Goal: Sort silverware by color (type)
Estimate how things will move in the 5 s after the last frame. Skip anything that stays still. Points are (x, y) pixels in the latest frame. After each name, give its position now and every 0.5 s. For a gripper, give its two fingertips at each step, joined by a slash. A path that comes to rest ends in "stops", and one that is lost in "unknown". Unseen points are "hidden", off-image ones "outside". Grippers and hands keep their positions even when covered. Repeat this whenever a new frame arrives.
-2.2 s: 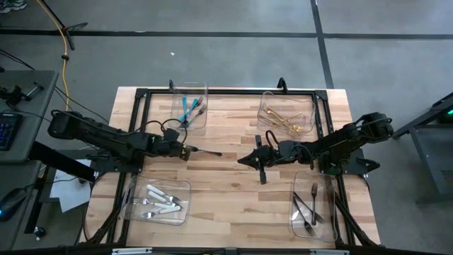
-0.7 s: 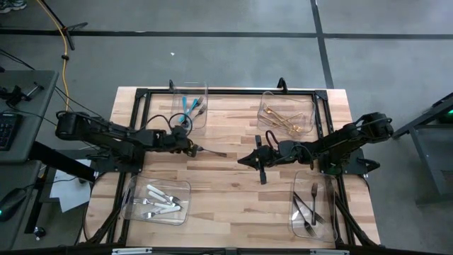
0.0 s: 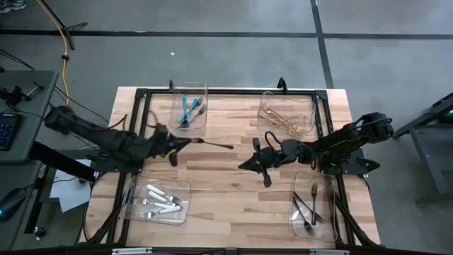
dark metal fork: (212, 144) (211, 147) (215, 157) (215, 158) (214, 159) (222, 155) (254, 156) (302, 194) (310, 205) stops
robot's left gripper: (192, 140)/(192, 140) (190, 146)/(190, 146) (197, 154)/(197, 154) (196, 158)/(196, 158) (198, 159)/(198, 159) (196, 157)/(197, 160) (180, 141)/(184, 147) (182, 143)/(185, 149) stops
robot's right gripper: (238, 167)/(238, 167) (238, 167)/(238, 167) (228, 166)/(228, 166) (214, 170)/(215, 159) (213, 160)/(215, 154) (218, 158)/(218, 158) (251, 153)/(251, 153) (309, 206)/(309, 206) (317, 205)/(317, 205) (313, 205)/(314, 205) (312, 207)/(316, 205)

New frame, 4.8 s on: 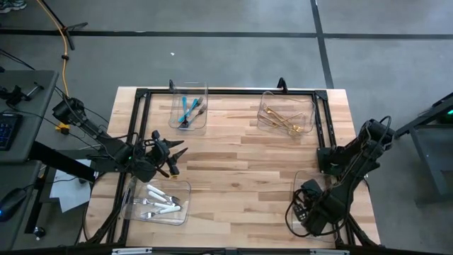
robot's left gripper: (184, 141)/(188, 148) (184, 142)/(188, 148) (185, 144)/(188, 150) (186, 145)/(189, 152) (186, 137)/(190, 143) (199, 132)/(199, 133) (187, 141)/(187, 141) (181, 139)/(181, 139) stops
robot's right gripper: (311, 206)/(314, 205) (311, 208)/(315, 206) (295, 213)/(298, 211) (259, 218)/(259, 214) (242, 171)/(243, 167) (253, 158)/(254, 154) (263, 157)/(264, 153) (263, 157)/(264, 153) (270, 148)/(271, 144) (276, 148)/(276, 144) (279, 151)/(278, 148)

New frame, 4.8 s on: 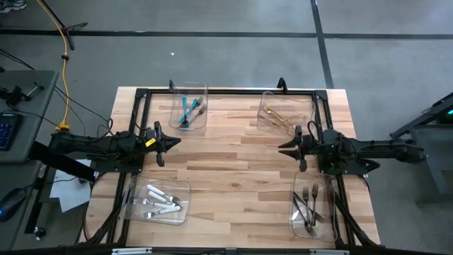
robot's right gripper: (279, 151)/(278, 147) (278, 145)/(279, 141) (282, 141)/(283, 138) stops

